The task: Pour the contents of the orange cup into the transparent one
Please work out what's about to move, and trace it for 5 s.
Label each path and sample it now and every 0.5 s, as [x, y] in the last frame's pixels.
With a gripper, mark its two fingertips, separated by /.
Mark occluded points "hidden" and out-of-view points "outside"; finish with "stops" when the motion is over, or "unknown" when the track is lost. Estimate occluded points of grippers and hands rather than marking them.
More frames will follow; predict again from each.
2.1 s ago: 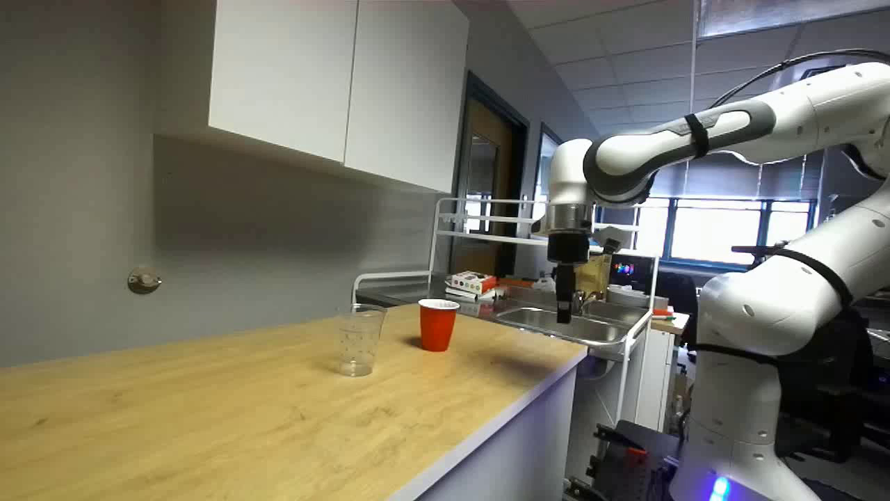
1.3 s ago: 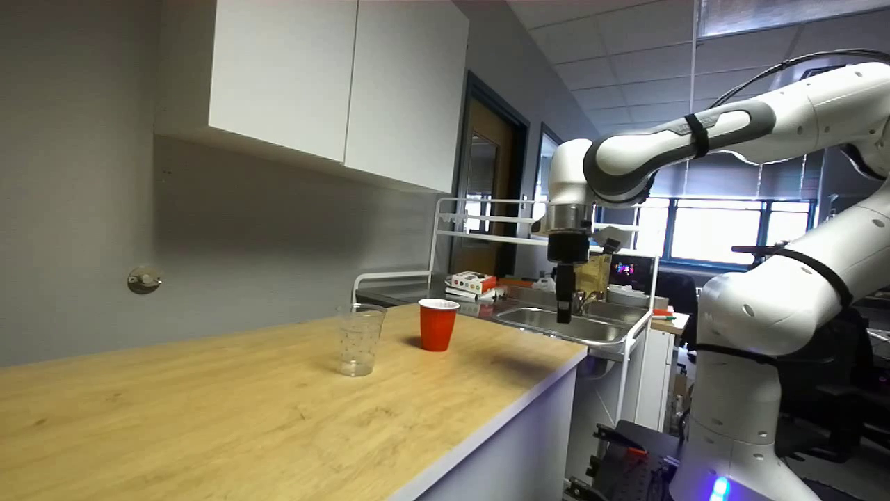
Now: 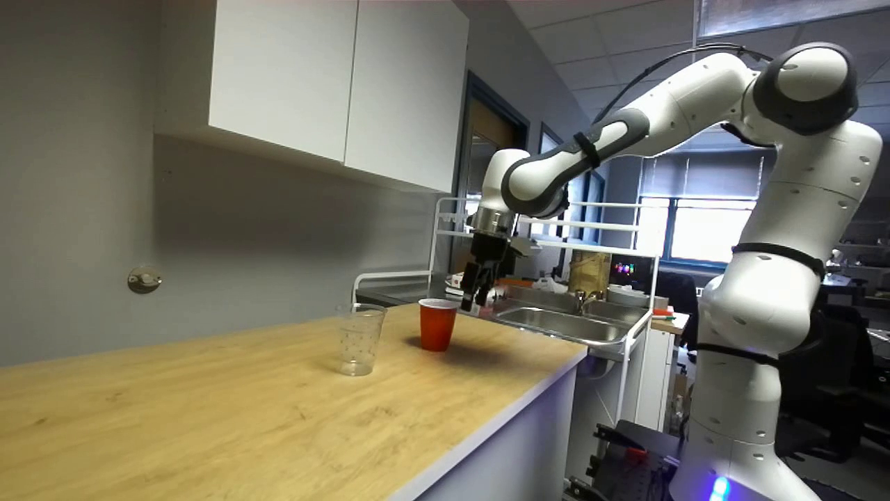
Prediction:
orange plastic cup: [437, 324] [437, 324] [438, 324] [440, 324] [441, 324] [437, 323] [426, 323] [419, 310] [410, 292] [400, 285] [390, 285]
gripper: [479, 304]/[466, 310] [454, 291]/[438, 297] [456, 289]/[438, 294] [460, 315]/[446, 320] [456, 324]/[452, 325] [450, 318]/[448, 319] [435, 302]/[433, 304] [431, 289]/[429, 291] [424, 271]/[422, 273] [407, 258]/[404, 260] [397, 261]/[395, 263]

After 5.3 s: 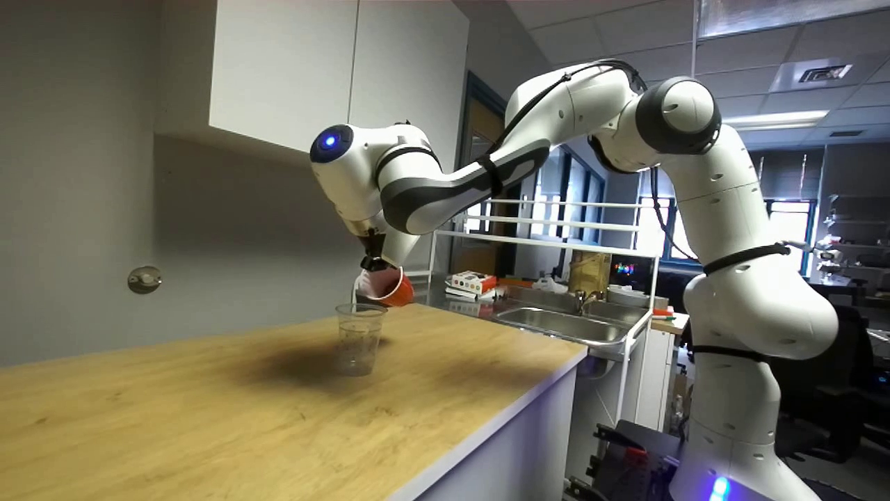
orange plastic cup: [385, 285] [382, 278] [378, 270] hidden hidden hidden hidden hidden hidden [401, 245] [402, 244]
gripper: [393, 261]/[392, 264] [389, 251]/[387, 253] [384, 239]/[382, 242] [378, 244]/[376, 247] [372, 242]/[370, 246] [380, 239]/[378, 243] [392, 240]/[390, 243] [394, 231]/[392, 234] [396, 226]/[394, 229] stops

